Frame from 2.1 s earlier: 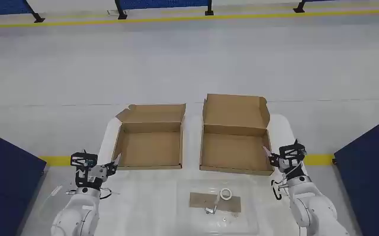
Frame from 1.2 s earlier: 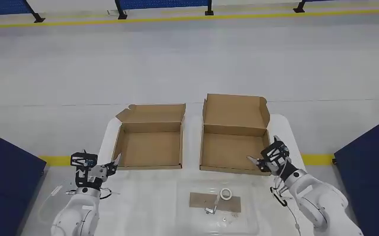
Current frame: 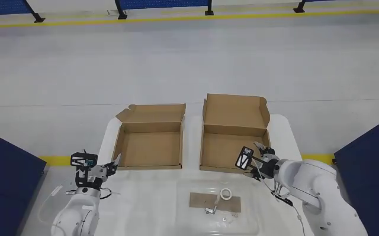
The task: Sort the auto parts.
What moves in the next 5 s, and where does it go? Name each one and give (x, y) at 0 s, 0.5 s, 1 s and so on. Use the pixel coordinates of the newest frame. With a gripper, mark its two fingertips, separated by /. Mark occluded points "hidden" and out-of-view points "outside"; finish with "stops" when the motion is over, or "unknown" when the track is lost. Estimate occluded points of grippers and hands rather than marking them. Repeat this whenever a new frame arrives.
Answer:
robot's right gripper: (243, 176)/(259, 143) (234, 183)/(246, 148) (227, 190)/(235, 153) (224, 203)/(228, 164) (225, 208)/(227, 169) (226, 221)/(226, 181) (227, 223)/(226, 182) (227, 226)/(224, 185) (236, 233)/(231, 191) (236, 234)/(230, 193) (237, 235)/(231, 194)

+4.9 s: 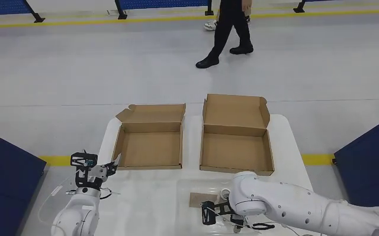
robot's right gripper: (237, 235)/(231, 194) (238, 235)/(232, 196) (239, 235)/(235, 197) (239, 225)/(237, 207) (237, 224)/(235, 208) (236, 219)/(235, 212) (236, 216)/(236, 216) (224, 216)/(224, 215) (222, 216)/(222, 215) (221, 216)/(221, 215) (226, 217)/(226, 217)

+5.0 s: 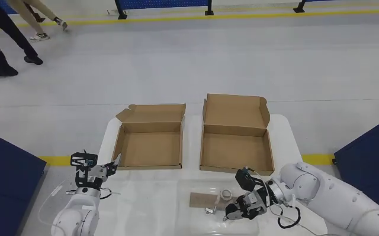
small silver bolt: (225, 219) (219, 220) (217, 211) (218, 207) (218, 203) (219, 198) (223, 193) (233, 190) (248, 181) (265, 162) (267, 137)
robot's right gripper: (226, 217)/(226, 217) (220, 219)/(220, 219) (219, 210)/(218, 209) (219, 210)/(218, 209) (218, 204)/(217, 204) (222, 196)/(221, 196) (224, 192)/(223, 192) (230, 187)/(229, 187) (251, 180)/(249, 180) (260, 170)/(258, 170) (268, 130)/(266, 130)

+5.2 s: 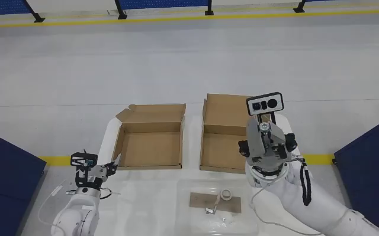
small silver bolt: (265, 127) (254, 138) (252, 143) (259, 140) (267, 144) (278, 149) (272, 151) (266, 150) (248, 148) (237, 150) (242, 151)
robot's right gripper: (267, 127)/(265, 127) (251, 137)/(248, 137) (253, 144)/(251, 144) (261, 141)/(258, 141) (268, 143)/(266, 143) (283, 150)/(280, 150) (268, 149)/(266, 149) (277, 152)/(275, 152) (241, 147)/(241, 147) (236, 149)/(236, 149) (245, 149)/(245, 149)

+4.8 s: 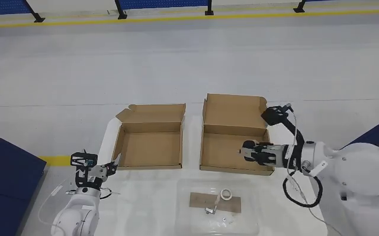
small silver bolt: (240, 151) (245, 150) (249, 143) hidden hidden hidden hidden hidden hidden hidden hidden
robot's right gripper: (239, 151)/(240, 151) (244, 150)/(244, 150) (249, 142)/(249, 142) (248, 137)/(249, 137) (250, 137)/(251, 137) (249, 141)/(250, 141) (250, 141)/(251, 141) (249, 143)/(250, 143) (244, 141)/(255, 144) (233, 135)/(260, 140) (228, 142)/(257, 143)

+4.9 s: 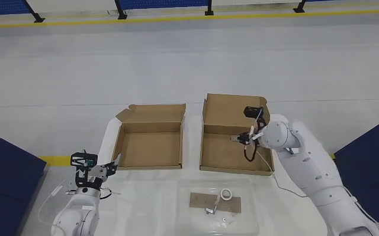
robot's right gripper: (229, 138)/(258, 141) (229, 162)/(255, 155) (231, 176)/(256, 164) (226, 202)/(245, 172) (227, 209)/(242, 175) (226, 221)/(234, 182) (225, 224)/(230, 185) (224, 226)/(227, 187) (222, 228)/(224, 189) (218, 230)/(220, 192) (221, 222)/(222, 206)

